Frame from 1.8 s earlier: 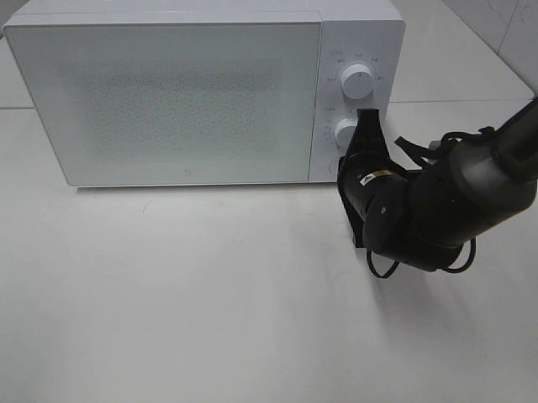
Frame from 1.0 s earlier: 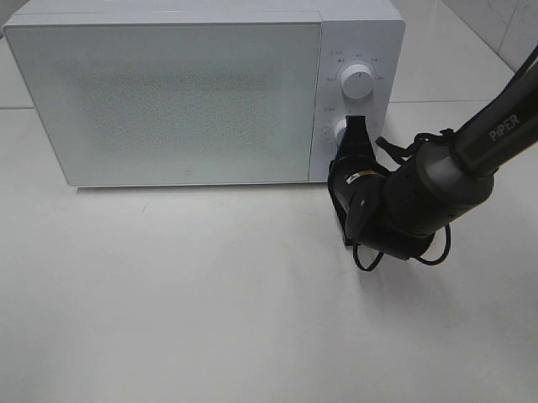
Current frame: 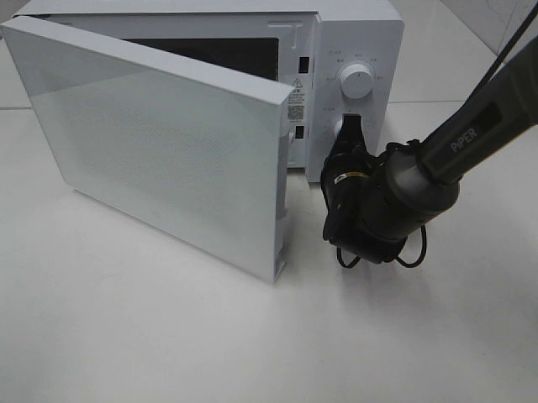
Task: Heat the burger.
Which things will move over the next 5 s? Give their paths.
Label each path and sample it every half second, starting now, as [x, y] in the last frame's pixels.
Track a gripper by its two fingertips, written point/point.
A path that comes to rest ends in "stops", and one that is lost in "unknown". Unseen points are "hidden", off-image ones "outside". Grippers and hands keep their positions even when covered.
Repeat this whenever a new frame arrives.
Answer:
white microwave door: [156, 144] [114, 178] [99, 190] stops
right gripper: [340, 165]/[340, 170] [340, 165]/[340, 170] [342, 171]/[343, 176] [330, 172]/[327, 194] [333, 206]/[334, 245] [360, 225]/[367, 276] [388, 210]/[414, 267] [388, 196]/[429, 253] [346, 176]/[367, 249] [302, 133]/[317, 200] [264, 115]/[274, 179]

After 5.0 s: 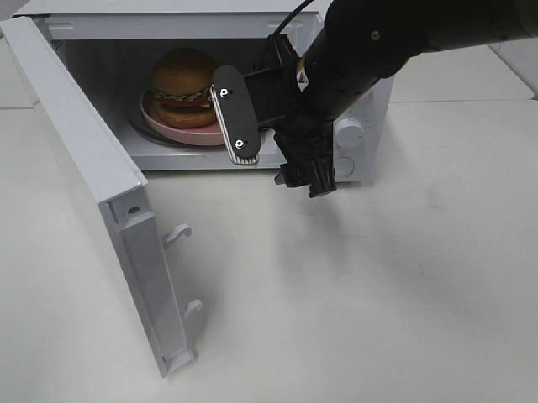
pink plate: [208, 107] [208, 107] [208, 107] [208, 107] [208, 107] [208, 107] [208, 109] [202, 108] [195, 112] [207, 127] [240, 145]
burger with lettuce: [187, 88] [187, 88] [187, 88] [187, 88] [187, 88] [187, 88] [184, 93] [176, 97] [170, 103] [181, 118] [216, 135]
right gripper: [266, 116]/[276, 180] [238, 107]/[244, 167] [215, 106]/[219, 163] [213, 114]/[216, 156] [211, 123]/[214, 149] [210, 130]/[212, 144] [216, 136]/[217, 146] [222, 138]/[225, 148] [230, 144]/[234, 154] [250, 160]/[255, 170] [288, 185]/[292, 197]

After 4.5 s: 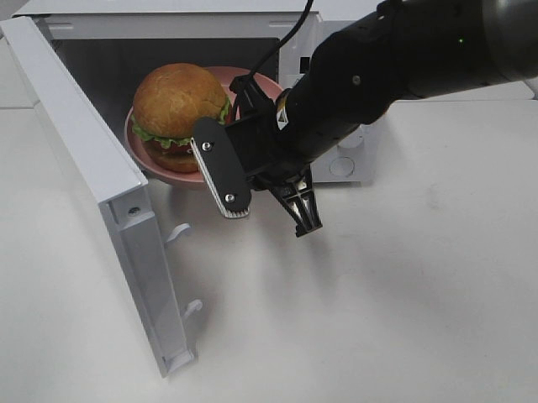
pink plate: [207, 127] [240, 145] [273, 164] [307, 181] [346, 186] [401, 176] [485, 162] [536, 158] [536, 155] hidden hidden
burger with lettuce: [181, 118] [216, 135] [251, 152] [285, 167] [319, 171] [370, 156] [453, 133] [521, 126] [536, 126] hidden hidden
right gripper: [250, 160]/[255, 170] [288, 185]/[292, 197] [325, 210]/[330, 224] [360, 236]/[366, 251] [391, 258]/[399, 274] [442, 253]/[451, 270] [480, 241]/[487, 259] outside outside outside outside

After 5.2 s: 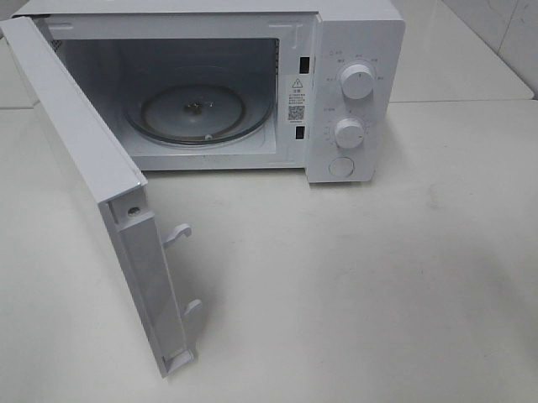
right gripper: outside outside [534, 283]/[535, 297] [513, 293]/[518, 307] [500, 308]/[504, 322] [504, 303]/[506, 324] [499, 274]/[496, 316] [492, 243]/[481, 302] outside outside outside

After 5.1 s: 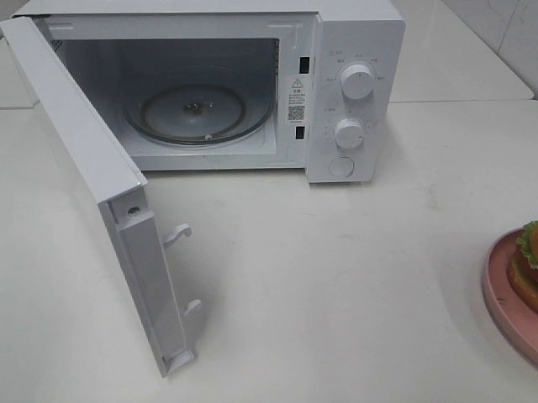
white microwave door: [99, 190] [99, 190] [99, 190] [99, 190] [99, 190] [99, 190] [99, 190] [99, 190] [99, 190] [99, 190] [120, 175]

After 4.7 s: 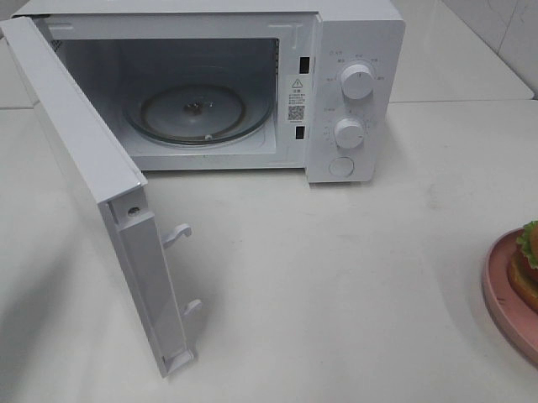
white microwave door: [99, 190] [133, 165] [162, 130] [173, 110] [175, 106] stops
left gripper: outside [108, 146]/[114, 149] [140, 120]/[147, 123] [186, 88]/[193, 90] [223, 77]/[231, 79] [247, 87]/[256, 89] [264, 104]/[274, 107] [273, 245]/[299, 257] [165, 270]/[224, 283] outside outside

